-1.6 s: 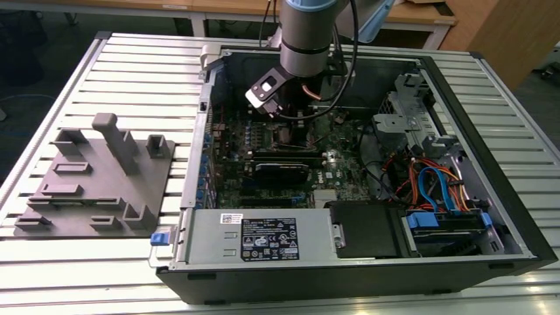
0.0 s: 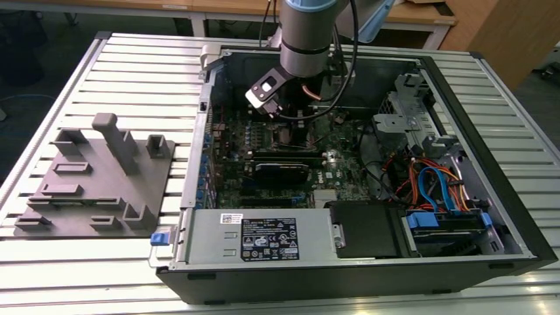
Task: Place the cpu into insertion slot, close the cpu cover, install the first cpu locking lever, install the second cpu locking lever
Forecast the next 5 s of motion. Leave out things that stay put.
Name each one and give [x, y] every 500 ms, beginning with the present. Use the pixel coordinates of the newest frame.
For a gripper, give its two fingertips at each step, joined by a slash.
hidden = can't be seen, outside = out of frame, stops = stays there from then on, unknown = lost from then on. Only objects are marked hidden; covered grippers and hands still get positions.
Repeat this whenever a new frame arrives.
metal CPU socket cover: [303, 129] [303, 129] [303, 129] [303, 129] [303, 129] [303, 129] [303, 129] [302, 129] [300, 129] [294, 133] [291, 135]
gripper: [293, 153]/[291, 135] [293, 153]/[291, 135] [293, 152]/[291, 134] [293, 152]/[291, 134] [293, 152]/[291, 134] [293, 153]/[291, 134] [293, 153]/[291, 132] [293, 151]/[291, 130] [293, 148]/[292, 132] [293, 145]/[292, 135] [292, 141]/[292, 139]

